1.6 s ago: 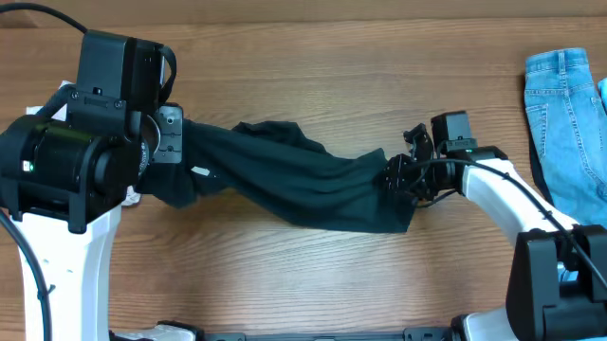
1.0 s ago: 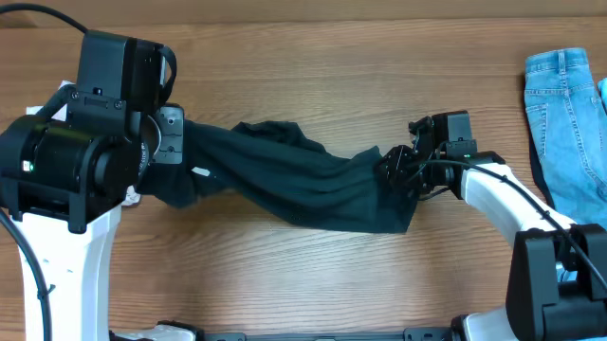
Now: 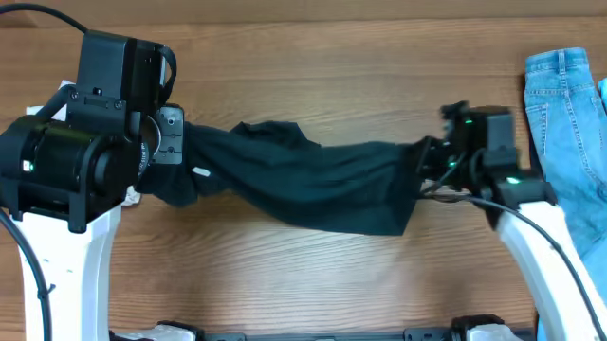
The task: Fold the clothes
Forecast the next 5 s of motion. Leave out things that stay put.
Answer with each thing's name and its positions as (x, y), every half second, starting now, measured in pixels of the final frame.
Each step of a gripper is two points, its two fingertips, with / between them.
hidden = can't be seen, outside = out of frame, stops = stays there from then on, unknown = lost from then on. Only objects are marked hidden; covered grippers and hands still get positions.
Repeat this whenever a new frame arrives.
dark Nike T-shirt: (283, 175) (281, 177) (280, 179) (279, 180) (282, 178) (298, 168) (285, 160) (284, 176) (302, 132) (323, 71) (332, 63)
robot's left gripper: (146, 123)/(147, 123) (147, 121)/(147, 121) (147, 121)/(147, 121) (147, 121)/(147, 121) (147, 121)/(147, 121) (139, 115)/(139, 115) (54, 135)/(54, 135) (29, 156)/(29, 156) (27, 157)/(27, 157) outside outside
robot's right gripper: (407, 154)/(407, 154) (437, 156)/(446, 159) (374, 201)/(389, 206) (354, 204)/(369, 208) (363, 213)/(363, 213) (443, 147)/(443, 147) (538, 94)/(538, 94) (591, 96)/(591, 96) (600, 90)/(600, 90) outside outside

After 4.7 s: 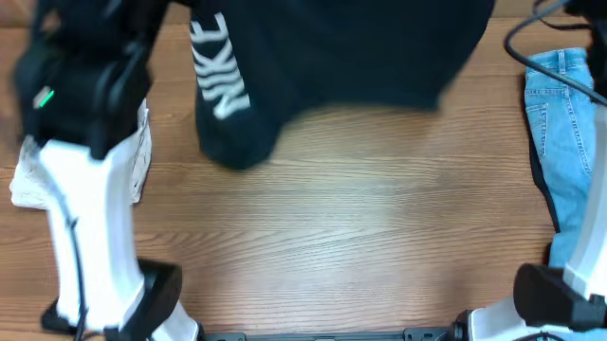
dark Nike T-shirt: (332, 47) (332, 74) (332, 100) (332, 127) (331, 127) (329, 126) (329, 126) (328, 126) (328, 127) (327, 130) (324, 138)
robot's left gripper: outside (180, 66)/(197, 77) (171, 111)/(201, 127) (168, 149)/(204, 158) (246, 186)/(268, 185) (249, 182)/(253, 181) (235, 163)/(274, 162) (250, 196)/(279, 180) (255, 185)/(255, 185) (246, 188)/(256, 182) (223, 227)/(229, 224)
robot's right gripper: outside (494, 51)/(494, 51) (459, 103)/(495, 114) (458, 121)/(475, 128) (450, 126)/(473, 135) stops

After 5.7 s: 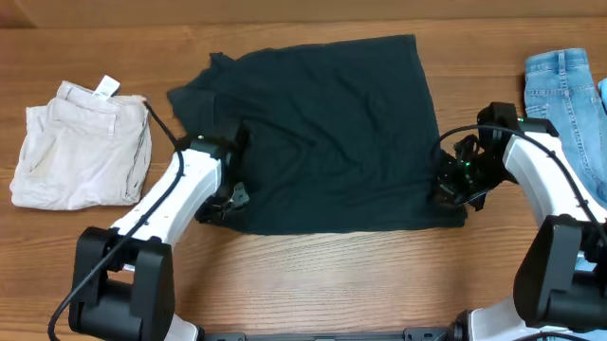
dark Nike T-shirt: (321, 143) (311, 152) (302, 161) (295, 169) (297, 169) (294, 170) (297, 172) (300, 173) (302, 172) stops
robot's left gripper: (207, 216)/(227, 210) (206, 219)/(227, 210) (175, 273)/(175, 273) (171, 258)/(179, 251) (175, 245)/(184, 238) (170, 201)/(191, 191) (173, 200)/(195, 191) (185, 185)/(209, 177) (206, 183)/(231, 179) (203, 186)/(233, 179) (184, 187)/(218, 175)
robot's right gripper: (427, 202)/(427, 202) (421, 201)/(422, 201) (420, 201)/(422, 202) (383, 206)/(387, 207) (427, 207)/(429, 208) (407, 244)/(409, 245) (429, 258)/(429, 258) (425, 187)/(430, 190) (408, 176)/(408, 176) (419, 133)/(430, 140) (368, 177)/(384, 182)

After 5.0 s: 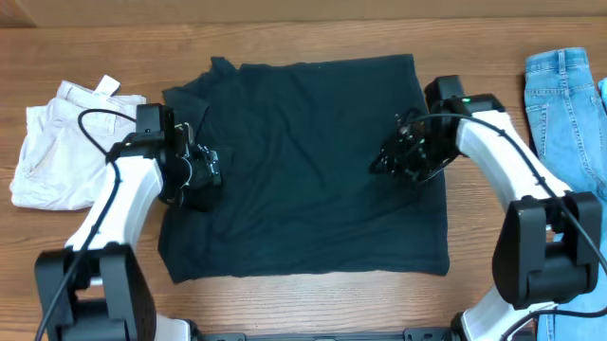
dark Nike T-shirt: (305, 169) (305, 169) (315, 173) (325, 177) (323, 176) (319, 175) (317, 173) (314, 166) (311, 162) stops
robot's left gripper: (183, 187)/(218, 175) (186, 198)/(186, 198) (116, 225)/(129, 219) (171, 153)/(201, 147) (192, 166)/(194, 166) (130, 195)/(155, 181) (230, 143)/(232, 143) (241, 160)/(244, 160) (225, 74)/(234, 73) (209, 85)/(222, 83) (195, 141)/(213, 139)
robot's right gripper: (370, 175)/(386, 181) (380, 197)/(391, 201) (421, 197)/(435, 206) (403, 164)/(426, 176) (399, 166)/(420, 177) (400, 166)/(419, 175) (381, 182)/(382, 182) (373, 164)/(374, 164) (367, 114)/(378, 117) (406, 153)/(422, 160) (425, 166)/(450, 175)

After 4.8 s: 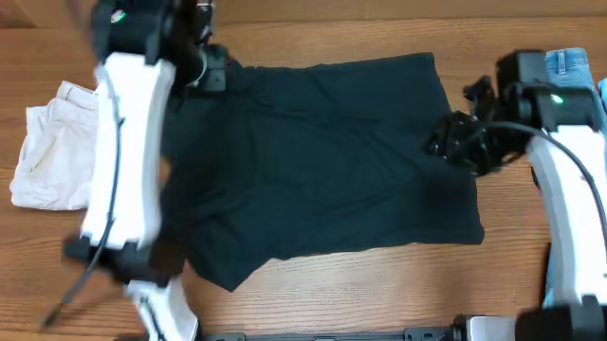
dark Nike T-shirt: (311, 161) (310, 161) (303, 178) (304, 179) (307, 173) (308, 173) (311, 172) (311, 171) (311, 170) (308, 160) (305, 153)
robot's left gripper: (201, 88)/(220, 86) (230, 233)/(247, 231) (239, 275)/(239, 275) (238, 274)/(239, 274) (221, 234)/(221, 234) (200, 251)/(235, 245) (199, 181)/(233, 179) (226, 161)/(226, 161) (230, 126)/(230, 126) (212, 91)/(212, 90) (212, 104)/(212, 104)
robot's right gripper: (423, 153)/(447, 161) (408, 208)/(431, 218) (407, 205)/(429, 215) (409, 183)/(414, 184) (400, 197)/(402, 198) (399, 187)/(401, 188) (410, 173)/(420, 180) (392, 131)/(393, 132) (387, 125)/(387, 126) (389, 94)/(391, 96) (404, 137)/(404, 137)

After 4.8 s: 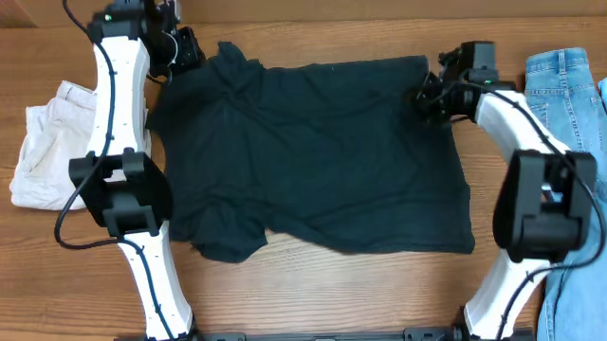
dark Nike T-shirt: (305, 154) (304, 152) (303, 149) (302, 147) (302, 147) (301, 147) (297, 148) (295, 155) (294, 159) (296, 164) (297, 168)
robot's left gripper: (196, 67)/(203, 64) (239, 150)/(239, 150) (225, 106)/(225, 106) (163, 45)/(188, 38) (148, 91)/(175, 85) (229, 261)/(252, 257) (224, 260)/(244, 250) (208, 293)/(208, 293) (201, 291)/(201, 291) (199, 299)/(199, 299) (200, 306)/(200, 306)
robot's right gripper: (401, 103)/(406, 107) (389, 158)/(390, 158) (384, 125)/(384, 125) (414, 106)/(432, 113) (437, 146)/(465, 154) (417, 199)/(447, 218) (414, 208)/(442, 227) (421, 211)/(452, 232) (420, 239)/(441, 256) (450, 255)/(450, 256) (442, 264)/(442, 265)

